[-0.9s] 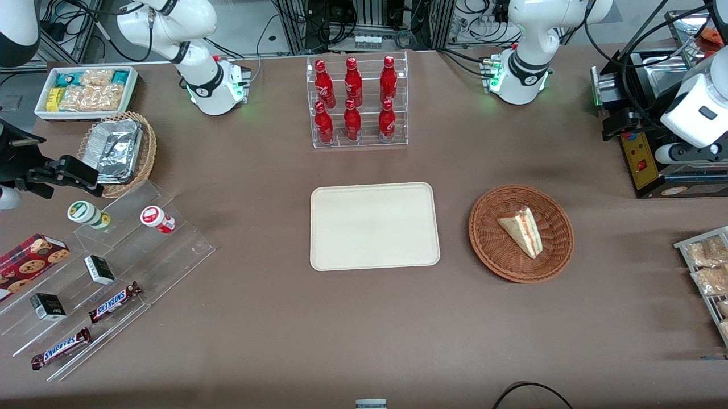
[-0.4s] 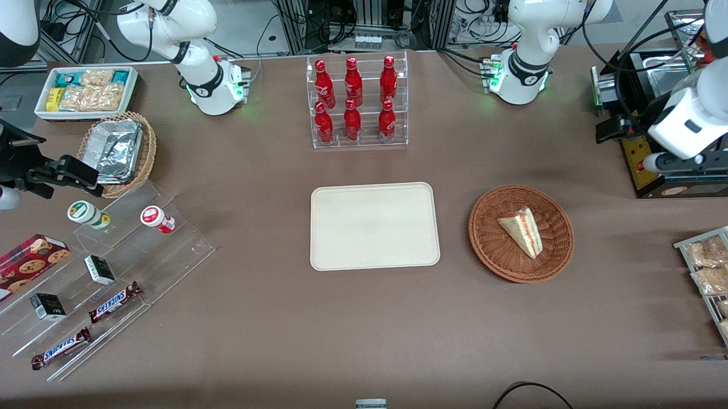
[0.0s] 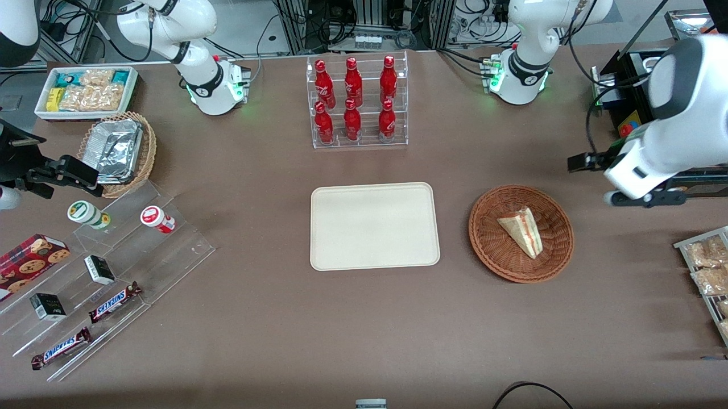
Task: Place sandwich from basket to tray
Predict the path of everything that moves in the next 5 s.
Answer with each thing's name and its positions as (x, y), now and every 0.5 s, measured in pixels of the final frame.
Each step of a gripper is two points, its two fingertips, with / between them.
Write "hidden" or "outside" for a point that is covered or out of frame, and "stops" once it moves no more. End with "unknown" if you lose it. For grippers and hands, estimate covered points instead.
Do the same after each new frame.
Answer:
triangular sandwich: (522, 231) (522, 231) (522, 231) (522, 232) (522, 234) (522, 234) (523, 233) (512, 225) (474, 219) (433, 223) (392, 227)
gripper: (572, 168)/(612, 167) (546, 194)/(582, 193) (532, 206)/(564, 197) (524, 214)/(551, 199) (514, 223)/(537, 203) (510, 227)/(532, 207) (514, 226)/(522, 217) (517, 212)/(522, 208) (465, 196)/(470, 194) (414, 203)/(419, 201) (380, 211)/(385, 210)

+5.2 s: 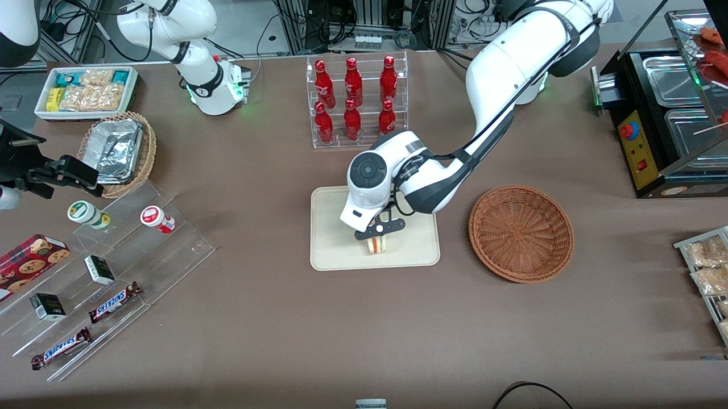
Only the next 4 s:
gripper: (370, 214)/(375, 213) (365, 213)/(369, 212) (354, 220)/(378, 214) (364, 207)/(397, 197) (400, 212)/(434, 200) (455, 216)/(491, 204) (492, 194)/(532, 186) (539, 160)/(582, 159) (598, 131)/(643, 131)

